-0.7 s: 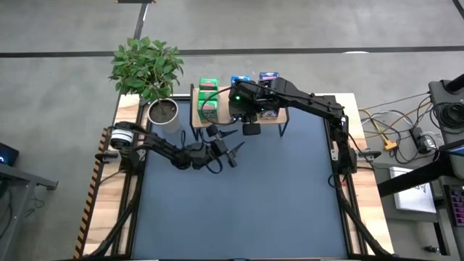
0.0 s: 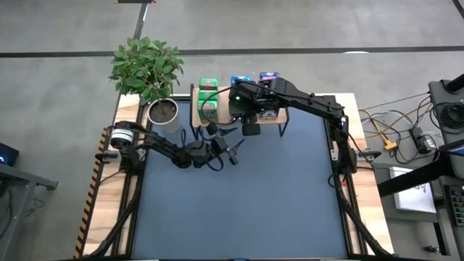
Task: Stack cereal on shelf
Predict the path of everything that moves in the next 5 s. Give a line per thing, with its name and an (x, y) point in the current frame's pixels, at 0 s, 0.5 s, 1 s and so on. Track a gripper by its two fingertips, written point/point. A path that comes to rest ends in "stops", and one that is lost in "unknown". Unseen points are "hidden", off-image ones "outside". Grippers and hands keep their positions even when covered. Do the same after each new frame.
robot's right gripper: (240, 116)/(240, 109) (239, 116)/(239, 107) (242, 113)/(242, 104) (243, 124)/(243, 121) (246, 115)/(246, 115) (246, 113)/(246, 113) (241, 110)/(241, 110) (234, 92)/(234, 92) (234, 93)/(234, 93) (231, 93)/(231, 93) (235, 91)/(235, 91)

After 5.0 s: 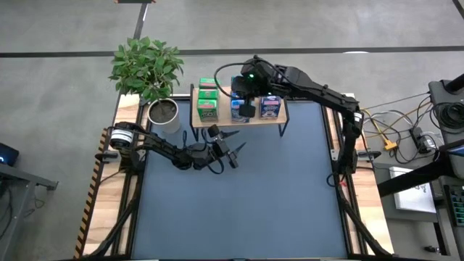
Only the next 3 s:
robot's left gripper: (239, 132)/(245, 142) (242, 145)/(246, 156) (225, 155)/(230, 168) (212, 174)/(210, 187) (196, 170)/(196, 174) (188, 165)/(188, 165) (184, 163)/(184, 163)
robot's right gripper: (235, 91)/(235, 91) (237, 124)/(237, 124) (238, 141)/(238, 141) (244, 155)/(244, 155) (256, 164)/(256, 164) (265, 165)/(265, 165) (270, 159)/(270, 159)

